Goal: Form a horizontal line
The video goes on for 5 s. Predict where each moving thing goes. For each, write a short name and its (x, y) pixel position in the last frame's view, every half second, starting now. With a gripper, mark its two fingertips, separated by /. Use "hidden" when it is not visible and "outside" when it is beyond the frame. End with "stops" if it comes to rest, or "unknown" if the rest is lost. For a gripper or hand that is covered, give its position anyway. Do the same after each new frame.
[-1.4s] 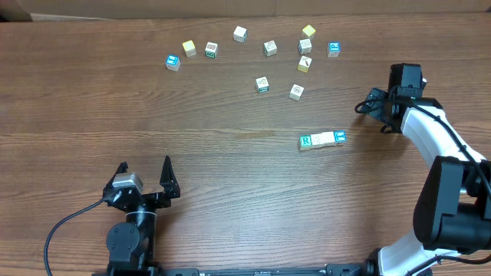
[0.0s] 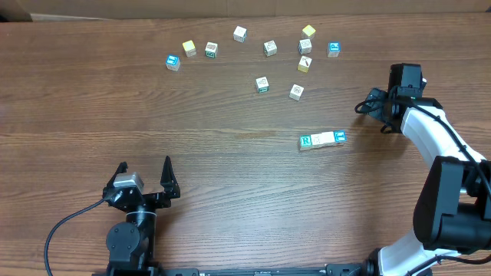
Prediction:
robot's right gripper: (373, 106)/(407, 120) (374, 104)/(408, 119) (430, 60)/(473, 85) (474, 104)/outside (441, 135)/(488, 152) (416, 148)/(469, 143) (395, 149)/(442, 143) (377, 146)/(417, 143) (362, 151)/(403, 149) (363, 153)/(407, 152) (363, 153)/(407, 152)

